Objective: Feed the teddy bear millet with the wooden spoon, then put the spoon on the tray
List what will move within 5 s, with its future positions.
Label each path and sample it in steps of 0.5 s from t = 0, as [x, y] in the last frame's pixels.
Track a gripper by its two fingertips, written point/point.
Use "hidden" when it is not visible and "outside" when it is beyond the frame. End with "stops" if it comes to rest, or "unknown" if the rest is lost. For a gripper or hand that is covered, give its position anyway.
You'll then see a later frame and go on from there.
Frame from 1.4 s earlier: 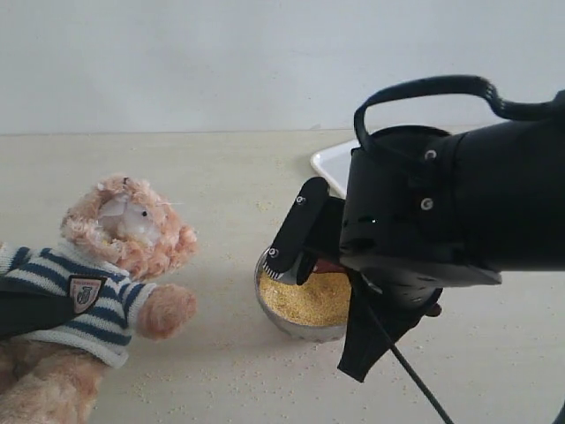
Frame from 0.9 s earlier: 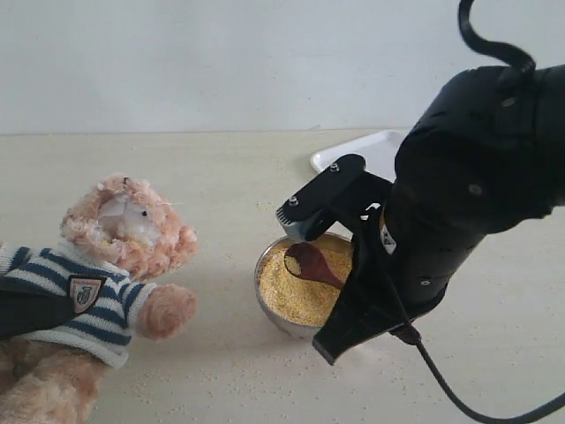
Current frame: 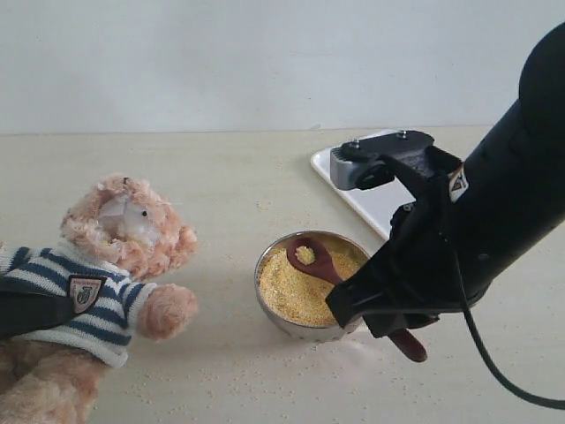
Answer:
dark wooden spoon: [355, 298] [343, 291] [331, 284] [311, 274] [259, 249] [219, 234] [198, 235] [180, 235] [176, 228] [175, 221] hidden
robot's right gripper: [367, 329]/[382, 322] [393, 344]/[408, 335] [386, 347]/[399, 334] [336, 313]/[349, 296] [272, 297]/[284, 279] [236, 247]/[249, 230] [223, 253]/[234, 236] [211, 259]/[219, 241] [213, 233]/[216, 214] [213, 237]/[214, 217] [212, 228]/[212, 208]

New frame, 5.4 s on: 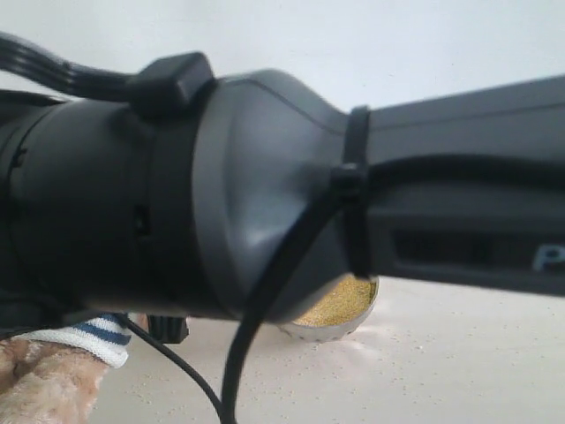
dark wooden spoon: hidden hidden hidden hidden [406, 270] [392, 260] [384, 254] hidden hidden hidden hidden
robot's right gripper: [205, 226]/[205, 206] [214, 252]/[217, 232] [235, 206]/[245, 187] [410, 301]/[425, 287] [438, 300]/[449, 284] [435, 264]/[439, 246] [411, 255]/[411, 237] [404, 259]/[402, 241] [401, 269]/[399, 252] [389, 292]/[388, 274] [391, 311]/[393, 292]

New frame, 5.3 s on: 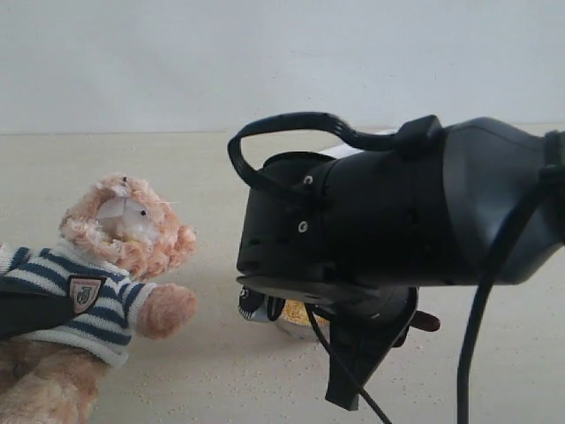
dark wooden spoon: [360, 300] [362, 284] [358, 304] [362, 283] [364, 299] [365, 315] [317, 297] [257, 270] [201, 247] [179, 234] [175, 231]
robot's right gripper: [392, 327]/[397, 308] [386, 309]/[395, 293] [374, 335]/[387, 321] [378, 313]/[392, 303] [377, 344]/[391, 334] [385, 364]/[397, 352] [386, 349]/[401, 339] [294, 312]/[309, 298] [213, 280]/[230, 266] [211, 269]/[226, 254] [209, 262]/[222, 248]

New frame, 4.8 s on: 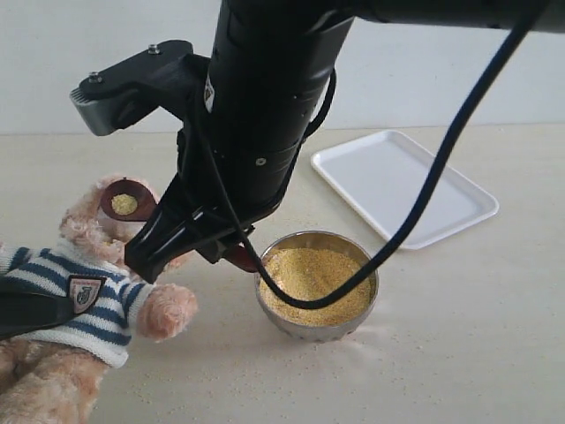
dark wooden spoon: [178, 224] [171, 240] [173, 226] hidden hidden hidden hidden hidden [451, 161] [431, 157] [403, 150]
robot's right gripper: [205, 257]/[219, 243] [199, 270]/[211, 254] [206, 246]/[212, 228] [210, 247]/[213, 228] [211, 240]/[214, 221] [212, 248]/[215, 229] [243, 233]/[252, 215] [349, 185]/[368, 172] [479, 205]/[497, 197] [428, 175]/[441, 170] [410, 175]/[422, 173]

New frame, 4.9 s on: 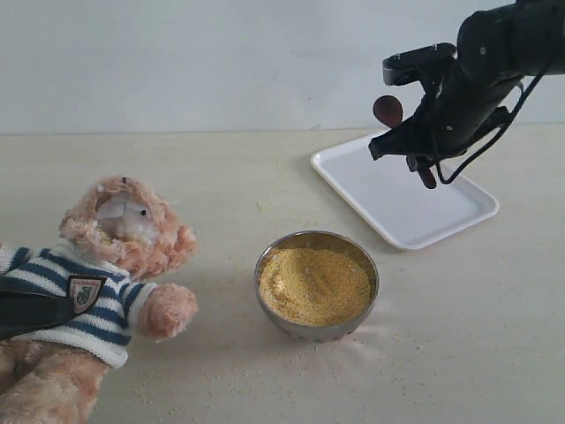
dark wooden spoon: [404, 140] [395, 186] [395, 194] stops
robot's right gripper: [410, 169]/[422, 166] [400, 211]/[411, 208] [389, 206]/[417, 200] [438, 174]/[440, 174] [539, 218]/[541, 218] outside outside outside outside outside outside

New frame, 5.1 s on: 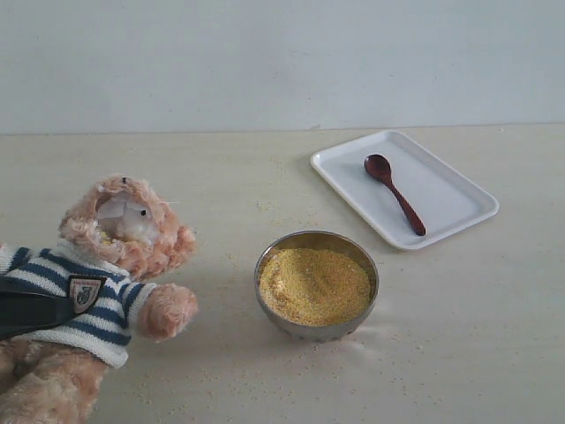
teddy bear in striped sweater: [88, 302] [88, 287] [79, 283] [94, 291] [115, 305] [124, 309] [139, 308] stops
robot's left gripper: [64, 325]/[80, 308] [64, 324]/[80, 308] [64, 289]/[77, 268] [80, 295]/[100, 279] [113, 310]/[135, 297] [119, 310]/[149, 293] [126, 303]/[156, 283] [57, 252]/[88, 231] outside outside outside

